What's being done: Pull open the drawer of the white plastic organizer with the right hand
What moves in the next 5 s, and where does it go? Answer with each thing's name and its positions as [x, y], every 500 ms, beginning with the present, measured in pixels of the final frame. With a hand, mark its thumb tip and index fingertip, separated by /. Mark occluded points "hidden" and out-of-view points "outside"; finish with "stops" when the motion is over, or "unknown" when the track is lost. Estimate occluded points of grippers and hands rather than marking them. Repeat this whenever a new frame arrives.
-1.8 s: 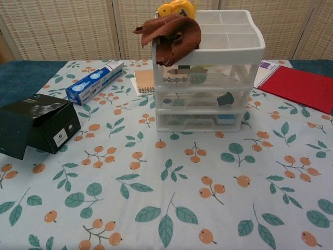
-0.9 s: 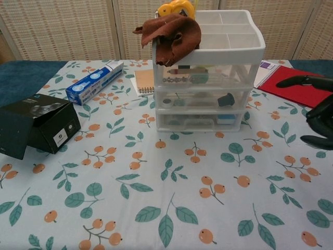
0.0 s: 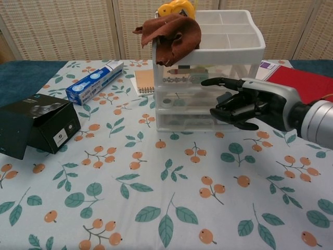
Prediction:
clear plastic drawer: [203, 72] [203, 72] [201, 72] [200, 76] [199, 79] [201, 80] [201, 80] [201, 84] [203, 94] [205, 99] [207, 101]
black bottle cap: [184, 67] [184, 67] [182, 67] [180, 71] [180, 75] [182, 77] [182, 77] [182, 79] [182, 90] [182, 98] [182, 100]
yellow wrapped candy: hidden hidden hidden hidden [202, 71] [204, 73] [204, 73] [204, 75] [205, 85] [206, 90] [206, 91]
short wooden pencil: [188, 71] [188, 71] [186, 71] [184, 76] [183, 80] [184, 81] [184, 81] [185, 85] [186, 104] [188, 112] [189, 114]
silver bead chain: [177, 80] [177, 80] [176, 80] [174, 85] [173, 89] [175, 91] [175, 91] [175, 95] [175, 110] [177, 118] [177, 120]
black and silver robot hand: [234, 124]/[202, 83] [223, 123]/[191, 84] [219, 122]/[186, 85] [219, 129]/[182, 92] [223, 137]/[182, 97] [240, 143]/[191, 94] [265, 121]/[216, 73] [273, 119]/[222, 87] [285, 136]/[225, 105] [284, 128]/[239, 85] [266, 90]/[234, 59]

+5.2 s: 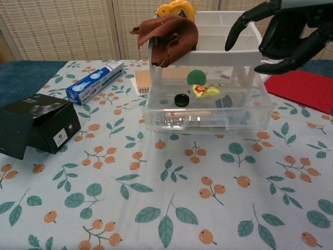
black bottle cap: [182, 100] [182, 100] [182, 100] [182, 100] [181, 100] [181, 99] [183, 96] [188, 78] [252, 72] [291, 111] [273, 153]
black and silver robot hand: [255, 69]/[227, 49] [216, 82]/[193, 69] [205, 96]/[182, 82] [196, 103]/[173, 89] [190, 105]/[168, 93] [188, 106]/[170, 96] [187, 102]/[176, 94] [192, 86]/[180, 75] [255, 81]/[244, 68] [294, 120]/[284, 107] [289, 149]/[272, 127]

